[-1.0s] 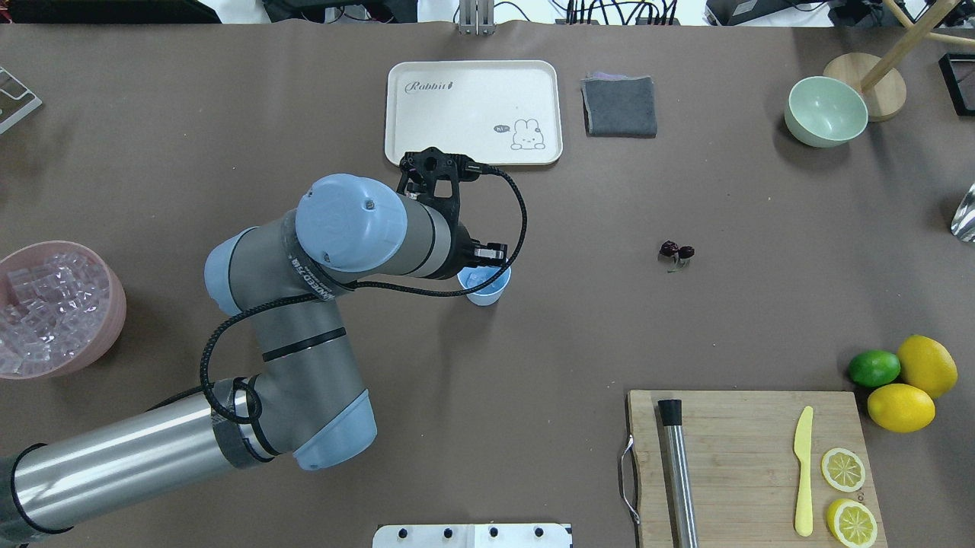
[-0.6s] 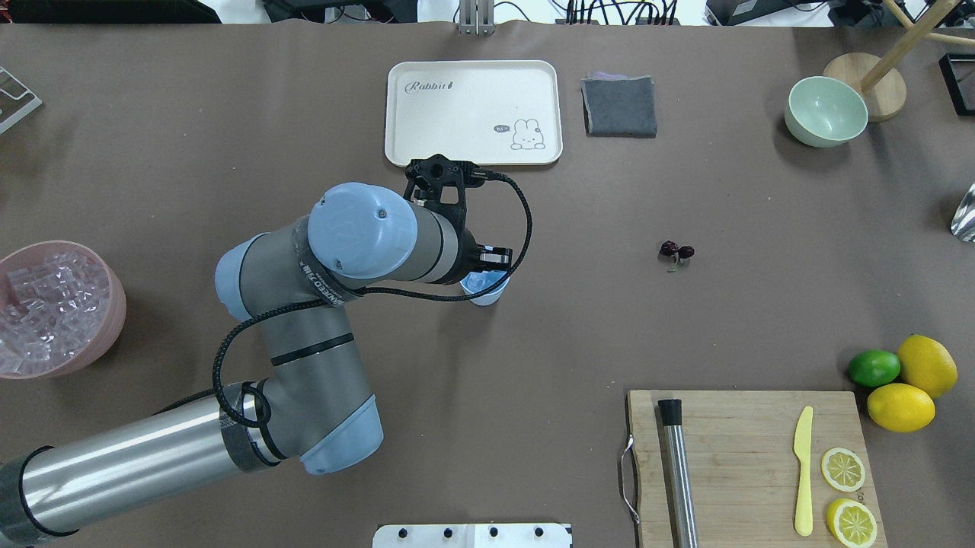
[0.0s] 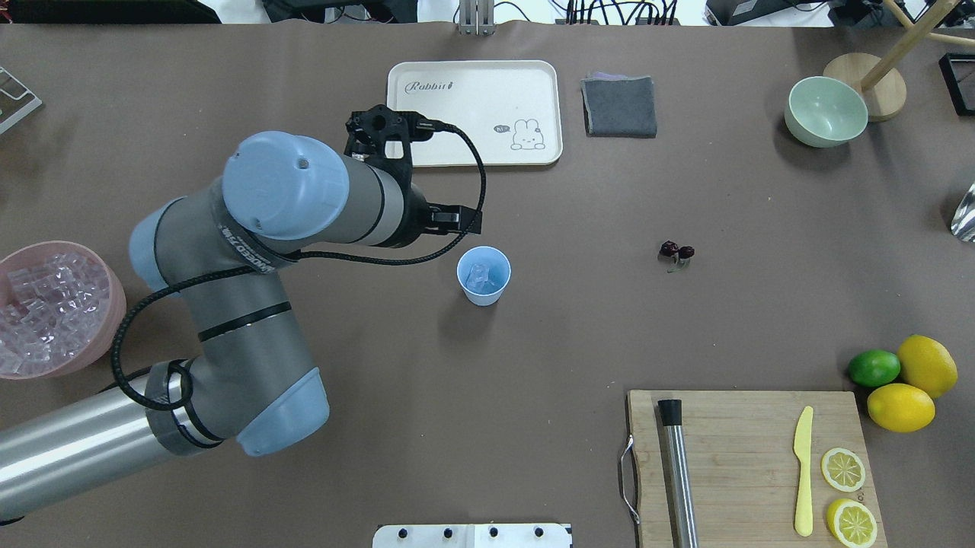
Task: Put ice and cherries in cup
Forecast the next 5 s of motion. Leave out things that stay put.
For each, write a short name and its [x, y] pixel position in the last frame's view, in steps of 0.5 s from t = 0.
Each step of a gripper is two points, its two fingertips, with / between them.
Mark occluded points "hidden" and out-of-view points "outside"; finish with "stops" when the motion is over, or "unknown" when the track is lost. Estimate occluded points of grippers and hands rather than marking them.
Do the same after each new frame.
pair of dark cherries: [676, 253] [676, 253] [676, 253] [676, 253] [676, 253] [676, 253] [673, 252] [668, 235] [630, 211] [539, 204] [482, 244]
robot's left gripper: [397, 215]/[458, 219] [308, 134]/[370, 133] [208, 59]/[272, 59] [102, 7]/[173, 13] [73, 1]/[146, 9] [72, 1]/[145, 9] [71, 1]/[144, 9] [72, 0]/[144, 8] outside/[138, 5] [47, 10]/[121, 17] [15, 22]/[90, 26]
robot's right gripper: outside [911, 158]/outside [788, 196]/[854, 197] [696, 233]/[752, 231] [662, 258]/[712, 250] [658, 259]/[706, 250] [666, 257]/[700, 250] [675, 246]/[684, 245] [639, 211]/[648, 210] [526, 210]/[535, 209] [461, 258]/[471, 257]

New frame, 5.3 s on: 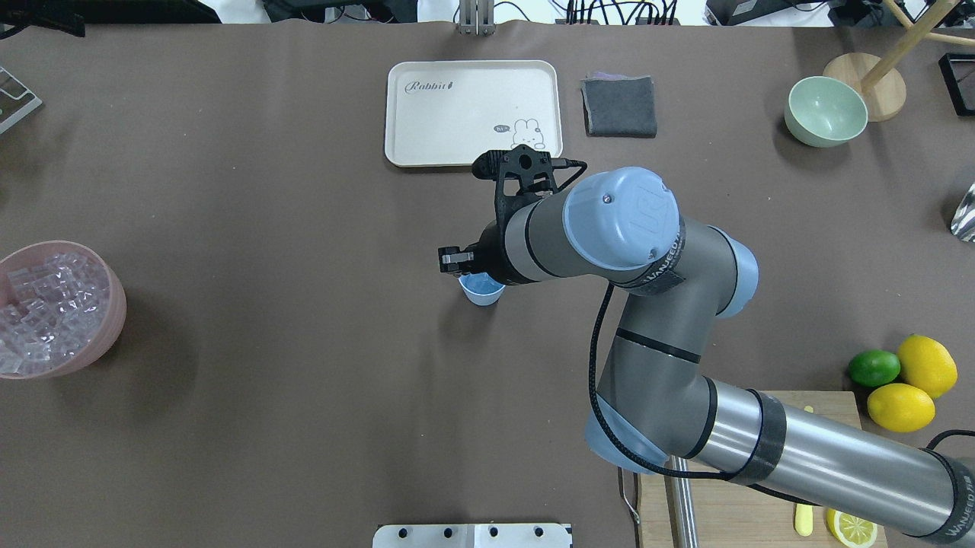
pair of dark cherries: [454, 263] [467, 268] [480, 271] [493, 278] stops
robot's left gripper: [4, 25]/[79, 29] [2, 28]/[77, 31] [6, 29]/[80, 33] [6, 32]/[79, 34] outside outside outside outside outside outside outside
robot's right gripper: [460, 265]/[470, 264] [477, 271]/[486, 270] [487, 272]/[500, 271] [471, 260]/[527, 261] [616, 209]/[683, 214] [888, 213]/[958, 202] outside outside outside outside outside

